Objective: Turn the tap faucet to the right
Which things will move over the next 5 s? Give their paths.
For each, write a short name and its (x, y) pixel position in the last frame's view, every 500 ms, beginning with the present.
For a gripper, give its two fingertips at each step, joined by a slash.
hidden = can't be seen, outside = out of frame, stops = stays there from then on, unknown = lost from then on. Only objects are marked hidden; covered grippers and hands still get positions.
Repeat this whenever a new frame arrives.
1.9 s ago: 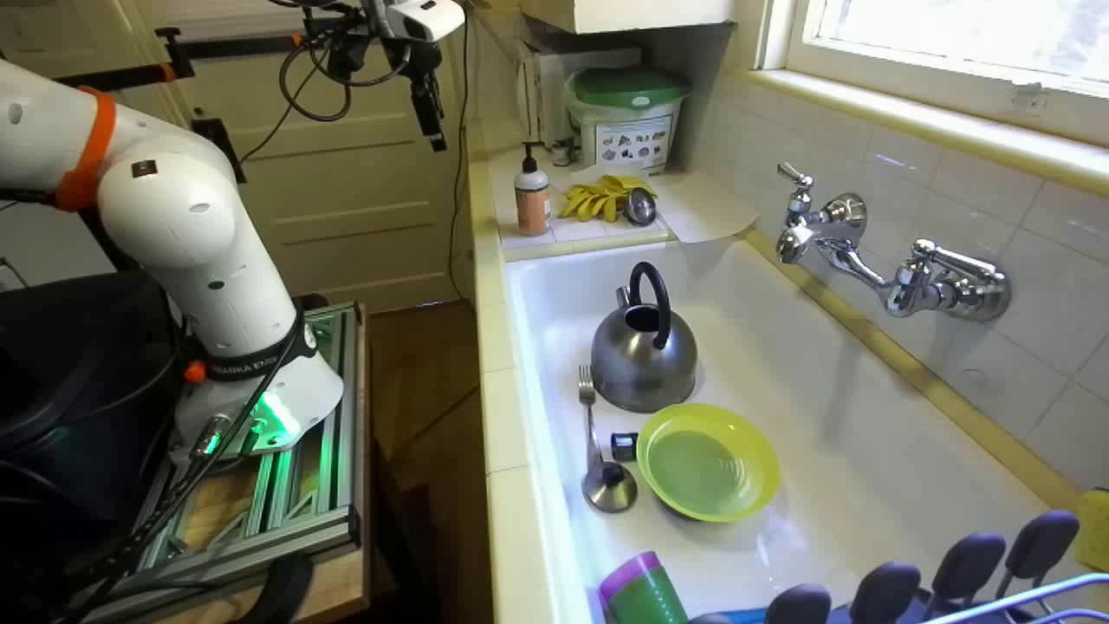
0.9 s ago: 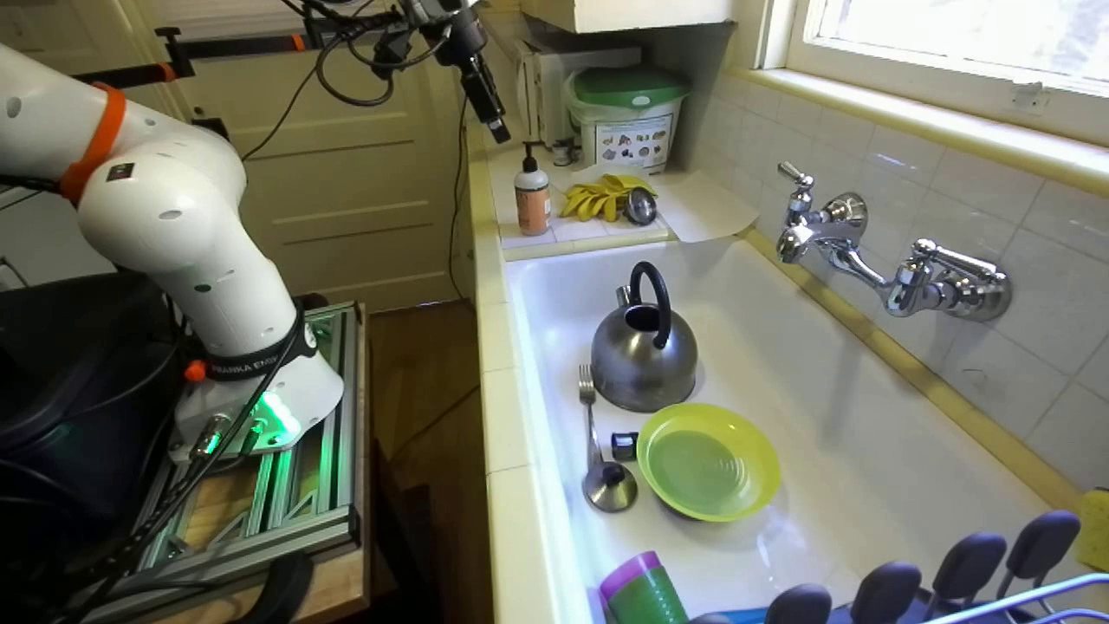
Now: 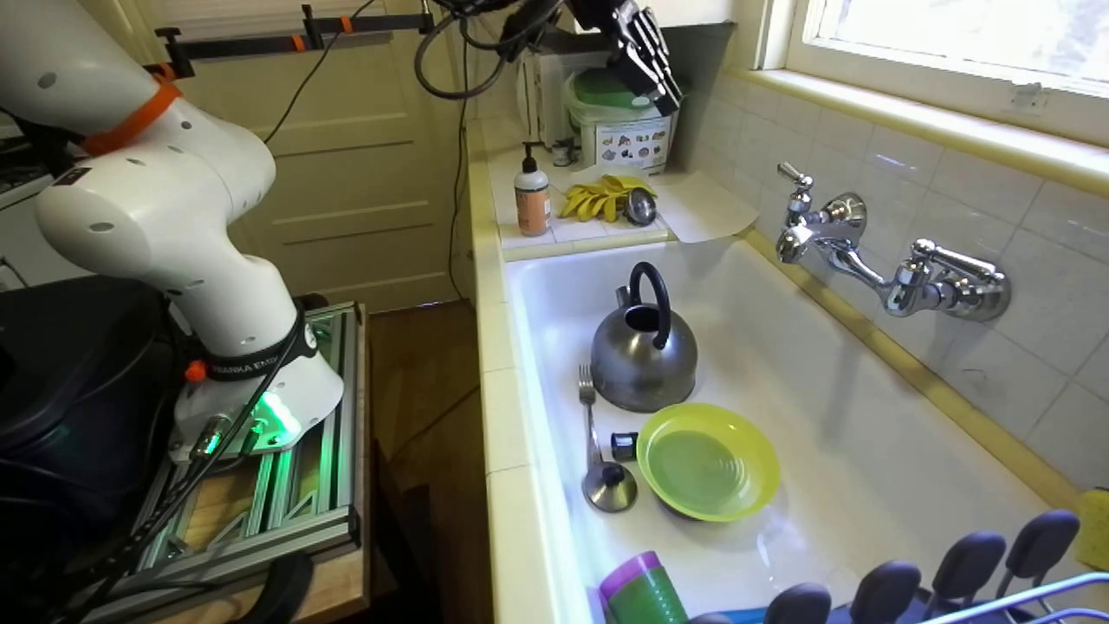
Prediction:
gripper: (670, 112)/(673, 102) (741, 152)/(742, 151) (758, 158)/(759, 158) (787, 210)/(787, 209) (790, 226)/(790, 225) (797, 225)/(797, 224) (804, 226)/(804, 225) (789, 231)/(789, 231) (754, 265)/(755, 265) (755, 255)/(756, 254) (780, 237)/(780, 236)

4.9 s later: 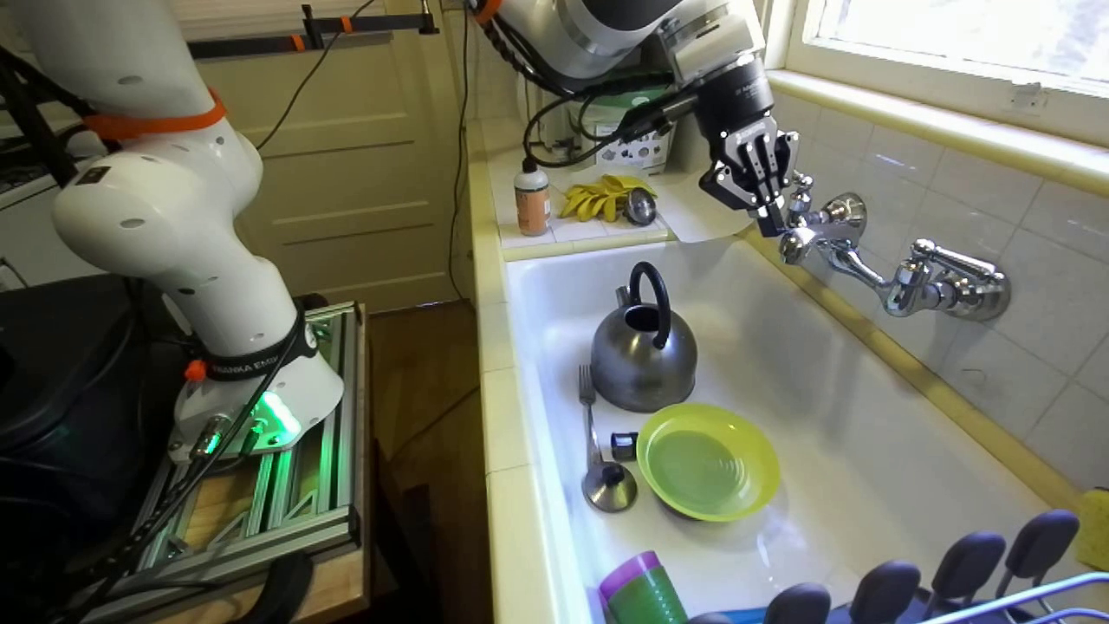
chrome faucet spout: (820, 243) (823, 243) (829, 245) (834, 248) (834, 248) (834, 248) (834, 248) (834, 248) (834, 248) (842, 250) (858, 255)
gripper: (774, 236)/(774, 235) (783, 239)/(784, 238) (847, 231)/(848, 230) (884, 242)/(885, 241) (803, 212)/(804, 212) (769, 225)/(769, 224) (767, 225)/(768, 225) (771, 228)/(771, 228) (797, 244)/(797, 244) (806, 252)/(806, 252) (840, 258)/(840, 258)

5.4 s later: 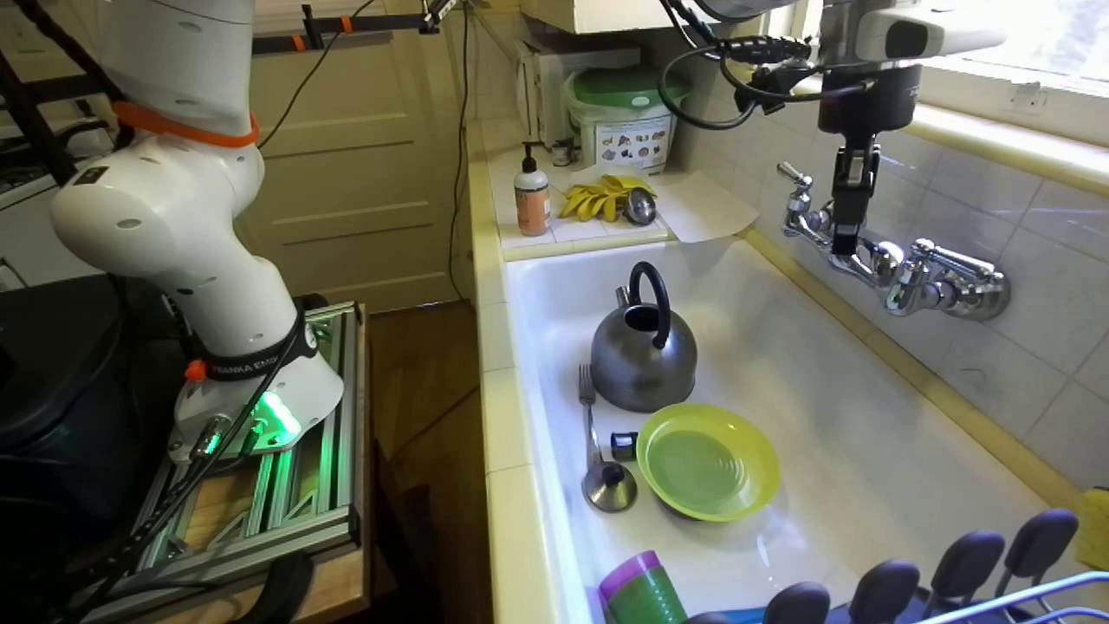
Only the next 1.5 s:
gripper: (843, 256)/(843, 256) (770, 222)/(770, 221) (711, 169)/(704, 160) (670, 137)/(664, 125)

